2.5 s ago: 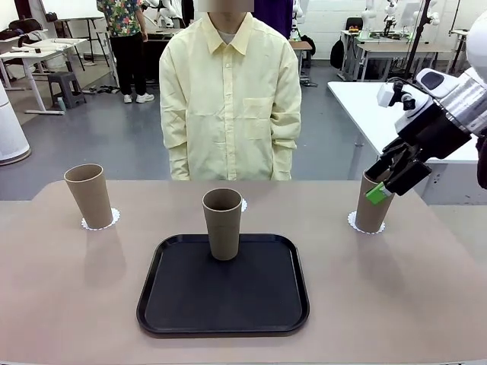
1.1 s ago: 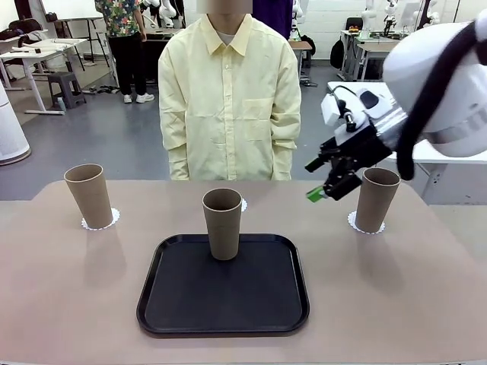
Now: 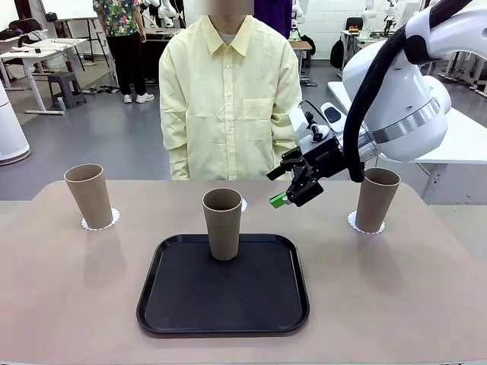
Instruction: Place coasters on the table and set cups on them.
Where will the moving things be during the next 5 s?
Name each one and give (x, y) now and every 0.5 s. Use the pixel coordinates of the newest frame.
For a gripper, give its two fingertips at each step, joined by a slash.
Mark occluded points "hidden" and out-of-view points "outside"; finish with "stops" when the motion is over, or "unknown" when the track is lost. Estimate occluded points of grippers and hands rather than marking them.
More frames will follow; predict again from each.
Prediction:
robot's right gripper: (269, 179)/(272, 204) (259, 179)/(264, 203) (257, 195)/(265, 219) (251, 205)/(253, 230) (249, 209)/(251, 233) (245, 210)/(244, 232) (239, 212)/(238, 234) (239, 212)/(238, 234) (236, 216)/(236, 239) (232, 217)/(233, 240) (229, 218)/(230, 240)

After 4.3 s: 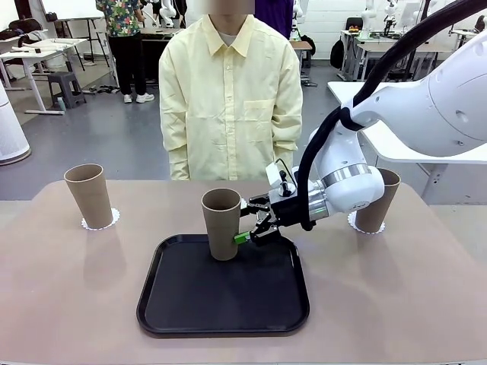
brown cup: (222, 223) (220, 223) (217, 221) (216, 221) (217, 223) (217, 225) (216, 225) (215, 220) (216, 200) (217, 180) (220, 167)
robot's right gripper: (234, 217)/(235, 239) (230, 218)/(231, 240) (227, 217)/(228, 239) (223, 217)/(225, 240) (223, 219)/(225, 241) (219, 224)/(223, 246) (216, 224)/(220, 245) (208, 230)/(210, 237) (209, 227)/(212, 239) (213, 185)/(213, 201) (218, 171)/(215, 185)

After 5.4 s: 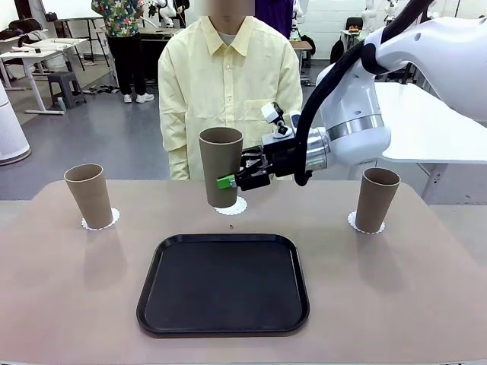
brown cup: (221, 167) (229, 155) (230, 156) (230, 156) (231, 159) (231, 165) (231, 172) (229, 177) (228, 179) stops
robot's right gripper: (220, 168)/(218, 183) (224, 158)/(228, 171) (222, 159)/(228, 171) (220, 159)/(226, 171) (227, 159)/(234, 170) (226, 165)/(233, 175) (227, 175)/(233, 184) (225, 180)/(231, 188) (224, 180)/(229, 190) stops

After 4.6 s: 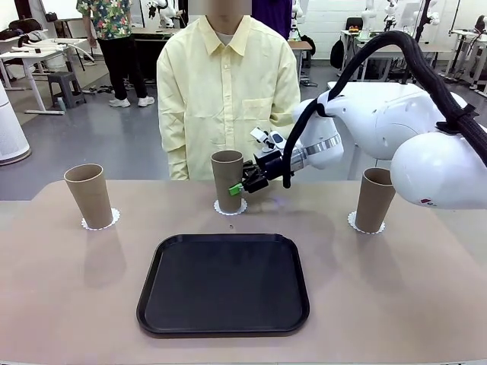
robot's right gripper: (224, 182)/(230, 192) (226, 182)/(232, 193) (228, 182)/(234, 194) (233, 186)/(240, 197) (240, 185)/(245, 196) (264, 178)/(264, 187) (312, 176)/(295, 179) (335, 175)/(306, 176) (393, 195)/(357, 196) stops

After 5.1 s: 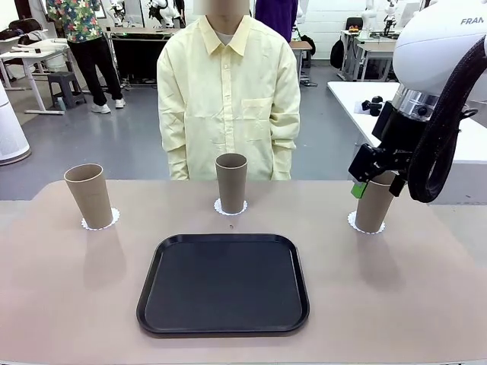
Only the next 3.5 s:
robot's right gripper: (393, 194)/(356, 195) (399, 197)/(366, 188) (438, 217)/(426, 190) (456, 232)/(462, 202) outside stops

